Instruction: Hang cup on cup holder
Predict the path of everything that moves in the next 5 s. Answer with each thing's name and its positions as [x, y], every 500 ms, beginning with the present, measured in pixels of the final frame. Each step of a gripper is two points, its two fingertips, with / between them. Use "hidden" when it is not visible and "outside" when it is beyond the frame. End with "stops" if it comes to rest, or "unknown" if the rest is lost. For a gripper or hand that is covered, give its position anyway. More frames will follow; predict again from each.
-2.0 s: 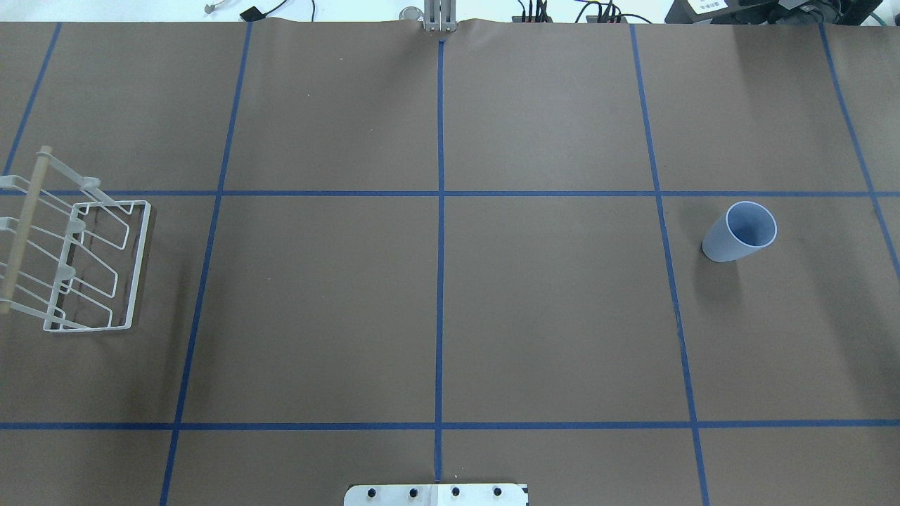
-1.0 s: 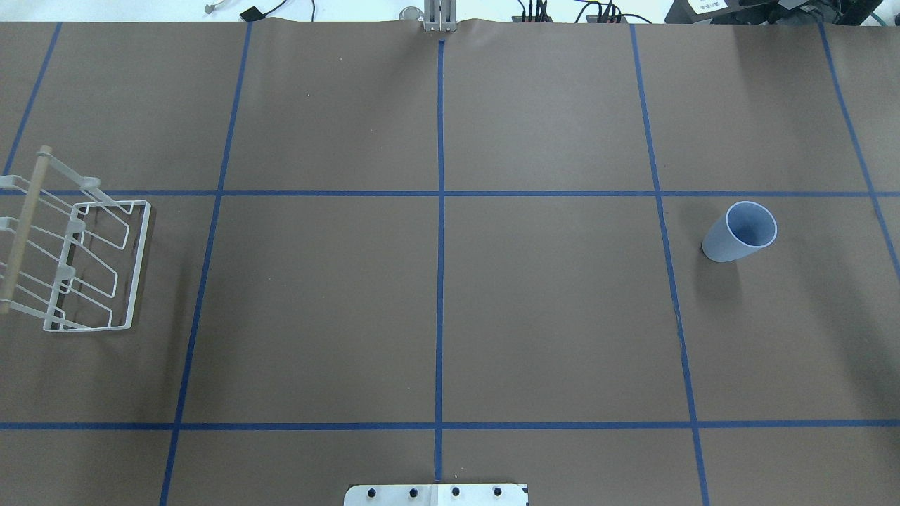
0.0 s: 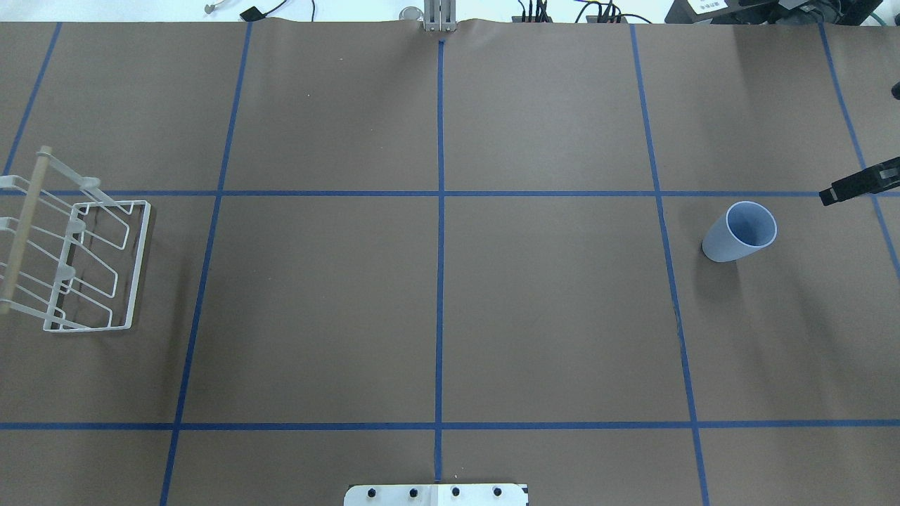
light blue cup: [740, 232] [740, 232] [740, 232] [740, 231] [738, 227] [714, 194] [691, 162] [666, 140] [633, 165] [600, 190] [553, 223]
robot's left gripper: outside outside outside outside outside outside outside outside [34, 93]/[56, 86] [156, 128]/[177, 114] [259, 171]/[276, 132]
robot's right gripper: [823, 199]/[870, 185] [776, 213]/[821, 197] [753, 225]/[794, 210] [755, 234]/[772, 227] [755, 221]/[757, 220] [746, 183]/[748, 183] [710, 150]/[712, 150] [694, 137]/[695, 138] [664, 153]/[665, 154] [615, 193]/[614, 193] [576, 228]/[575, 228]

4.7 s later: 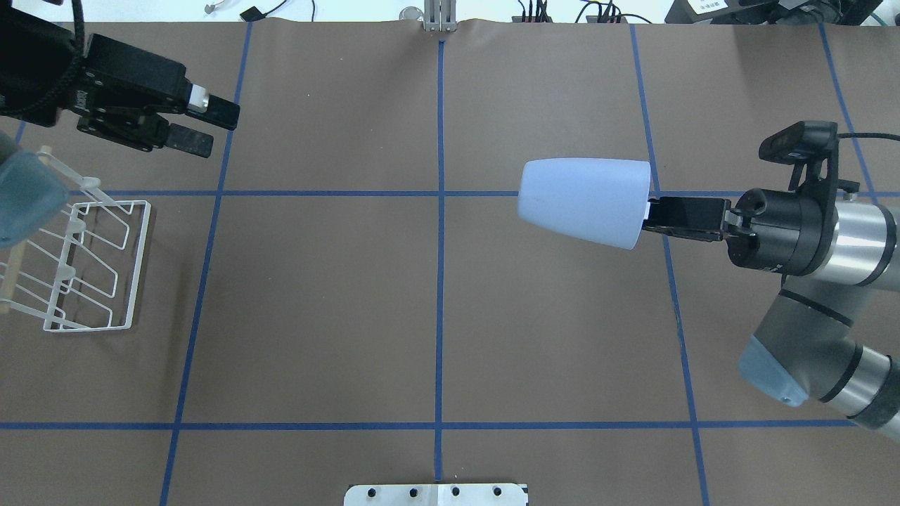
light blue cup: [588, 200] [533, 237] [488, 272] [464, 282] [441, 284] [423, 279] [411, 275] [409, 277] [408, 278] [403, 266] [393, 229]
robot's left gripper: [197, 140]/[219, 116] [302, 198]/[312, 155] [358, 257]/[361, 216] [367, 276]/[372, 237] [371, 284]/[378, 246] [375, 289]/[382, 253] [383, 292]/[389, 264] [381, 293]/[385, 266] [379, 293]/[384, 267] [376, 286]/[380, 260] [367, 252]/[374, 227]
robot's right gripper: [602, 206]/[601, 207] [553, 238]/[552, 238] [498, 279]/[497, 278] [481, 284]/[480, 283] [458, 286]/[457, 286] [441, 281]/[440, 280] [433, 275]/[433, 275] [461, 283]/[455, 279] [551, 285]/[533, 279] [609, 215]/[612, 222] [689, 140]/[713, 158]

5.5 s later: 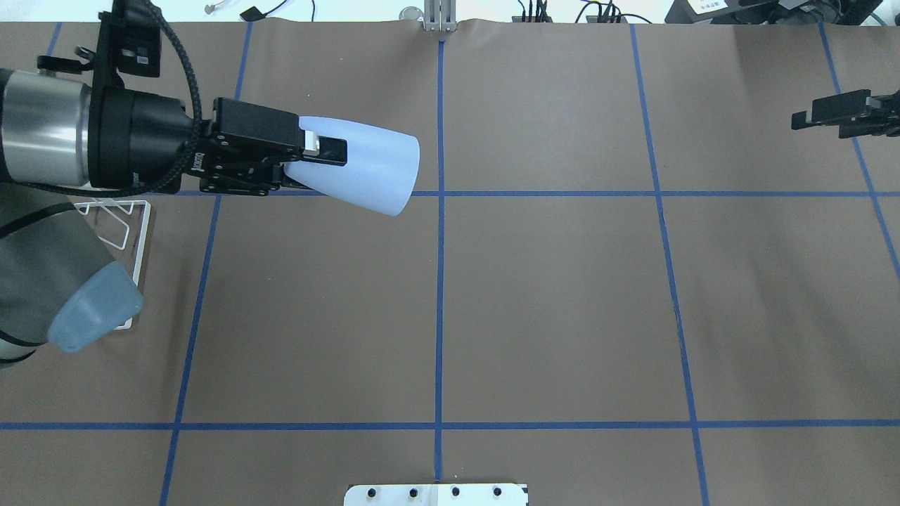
light blue cup: [356, 163] [265, 144] [168, 139] [84, 148] [58, 157] [62, 155] [70, 151] [70, 144] [69, 150] [73, 161] [86, 170]
robot's left gripper: [328, 182]/[347, 158] [256, 142]/[291, 128] [136, 132]/[180, 135] [35, 139]/[81, 153] [8, 148]/[55, 161] [15, 149]/[61, 159] [24, 144]/[70, 153] [26, 134]/[72, 144] [26, 139]/[72, 147] [26, 150]/[72, 157] [40, 163]/[85, 171]
robot's right gripper: [793, 124]/[837, 131] [874, 144]/outside outside outside outside stops

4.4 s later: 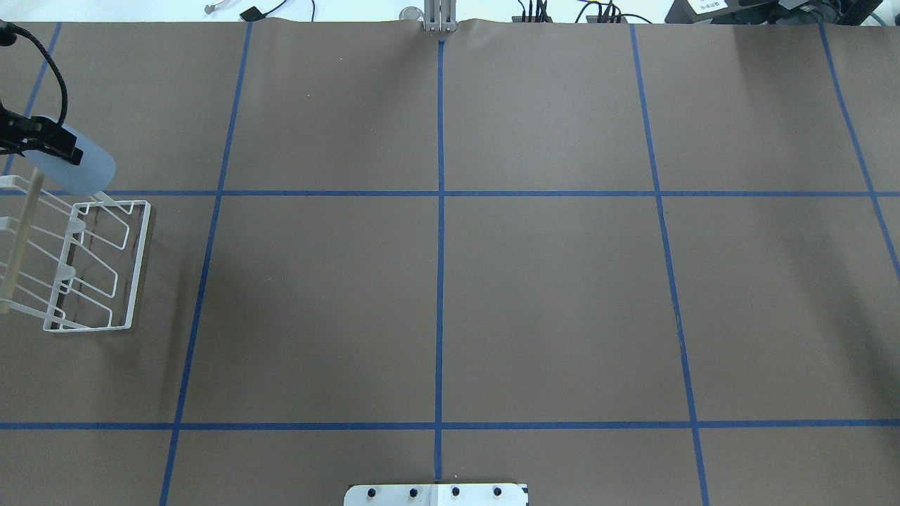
light blue cup: [70, 159] [84, 168] [97, 177] [103, 181] [109, 187] [114, 197] stops
robot's left gripper: [26, 148]/[72, 156] [35, 161]/[81, 168] [55, 170]/[100, 177] [66, 175]/[108, 182] [71, 178]/[114, 186] [67, 166]/[122, 178] [25, 132]/[86, 148] outside outside outside outside

